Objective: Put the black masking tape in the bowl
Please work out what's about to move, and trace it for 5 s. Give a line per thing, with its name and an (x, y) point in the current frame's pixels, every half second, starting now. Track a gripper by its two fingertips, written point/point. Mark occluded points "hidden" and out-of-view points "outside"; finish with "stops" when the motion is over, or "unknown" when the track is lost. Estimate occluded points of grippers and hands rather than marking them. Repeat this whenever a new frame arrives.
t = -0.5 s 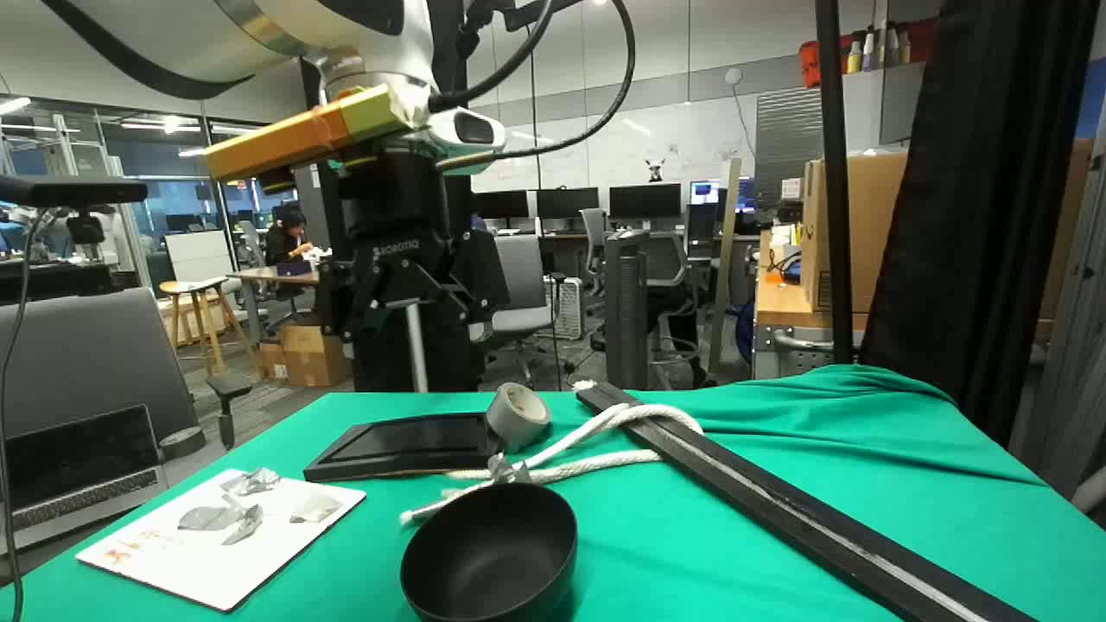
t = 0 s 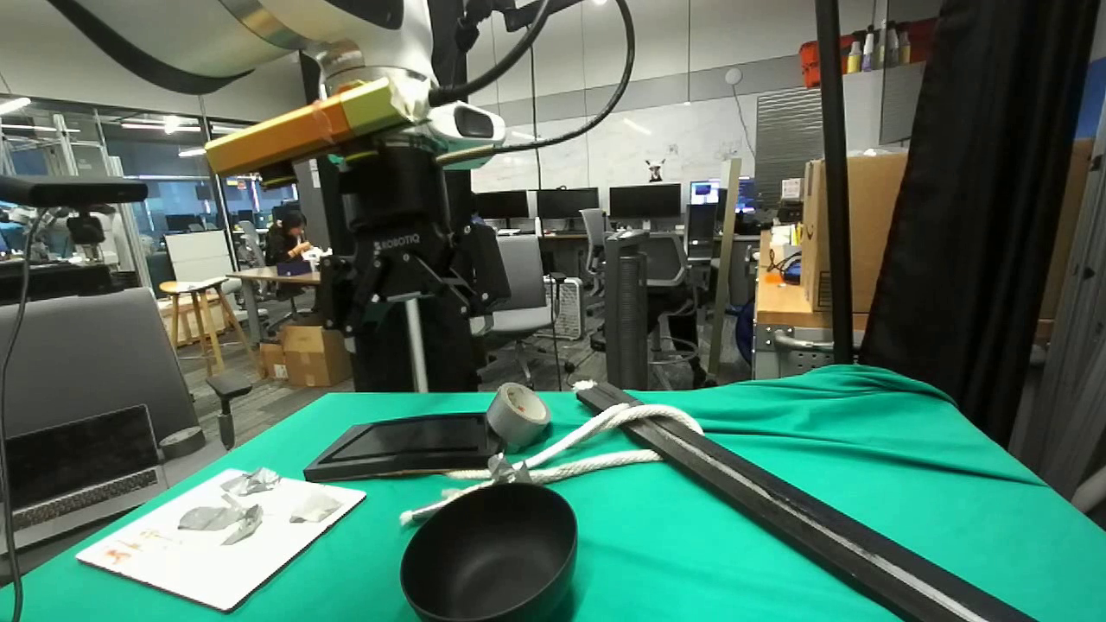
gripper: (477, 367)/(382, 380) (476, 368)/(381, 382) (479, 368)/(384, 380) (485, 319)/(401, 326) (484, 301)/(414, 298) (502, 320)/(443, 312) (511, 342)/(456, 331) (519, 363)/(465, 353) (517, 380)/(463, 371) (511, 385)/(459, 376) (502, 393)/(451, 384)

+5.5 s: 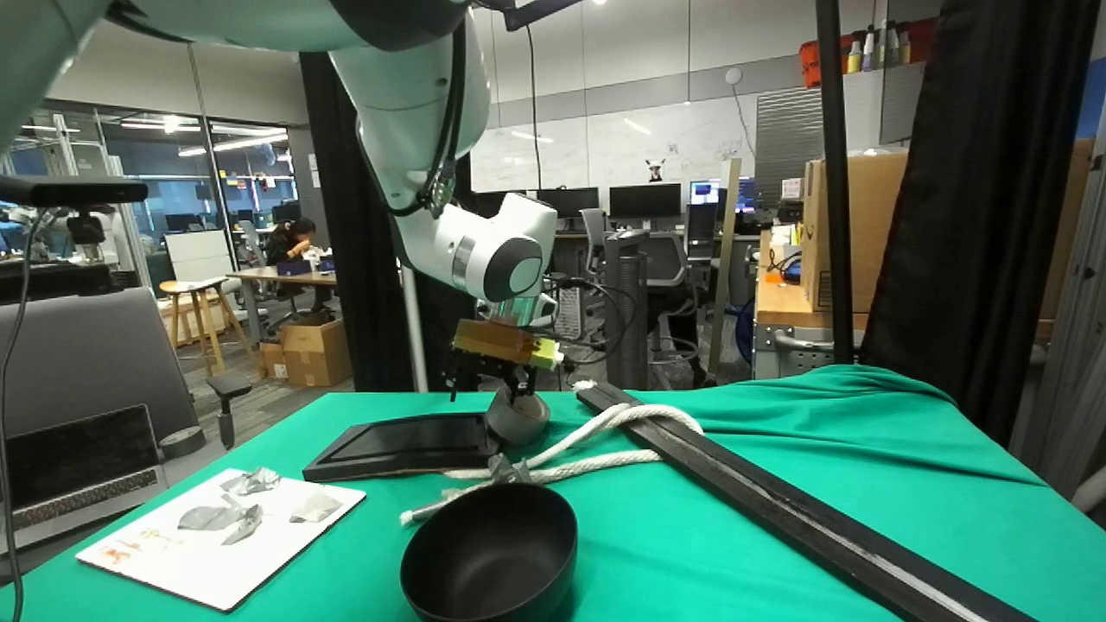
grey tape roll: (517, 416) (515, 416) (514, 416) (520, 405) (537, 373) (530, 375) (513, 390) (496, 405) (490, 430) (485, 477) (479, 534)
gripper: (507, 410)/(456, 400) (504, 425)/(469, 417) (491, 422)/(484, 420) (494, 417)/(486, 416) (516, 376)/(508, 375) (512, 384)/(502, 383) (469, 396)/(457, 395) (463, 409)/(451, 407) (461, 444)/(449, 442) (455, 464)/(444, 461) (461, 476)/(429, 468)

